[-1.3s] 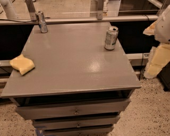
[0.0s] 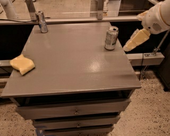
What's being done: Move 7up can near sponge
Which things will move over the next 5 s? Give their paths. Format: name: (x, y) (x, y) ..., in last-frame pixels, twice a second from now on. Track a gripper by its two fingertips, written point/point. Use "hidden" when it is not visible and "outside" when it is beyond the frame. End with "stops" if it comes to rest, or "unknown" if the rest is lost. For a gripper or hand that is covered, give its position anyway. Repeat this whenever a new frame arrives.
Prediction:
silver-green 7up can: (111, 38) (111, 38) (111, 38) (111, 38) (111, 37) (106, 33) (98, 25) (97, 26) (83, 30) (61, 34) (45, 39)
robot gripper with yellow fingers: (125, 49)/(137, 16) (115, 42)/(133, 17) (108, 38)/(127, 22) (105, 39)/(122, 28) (104, 37)/(110, 32) (99, 33)/(105, 27) (91, 25)/(98, 19) (91, 26)/(97, 20) (76, 30)/(82, 22) (54, 35)/(61, 26) (37, 41)/(45, 31)

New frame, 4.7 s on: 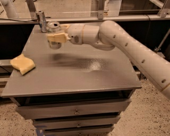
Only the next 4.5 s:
silver-green 7up can: (54, 35) (40, 42) (36, 46) (36, 49) (36, 52) (36, 52) (36, 52) (35, 52) (34, 53) (34, 53)
robot gripper with yellow fingers: (47, 37)/(54, 27) (32, 44)/(40, 34) (27, 48)/(35, 38) (27, 50)/(35, 41) (27, 53)/(35, 44) (27, 53)/(35, 44) (27, 54)/(36, 44) (27, 56)/(38, 44) (27, 61)/(43, 41) (47, 55)/(61, 34)

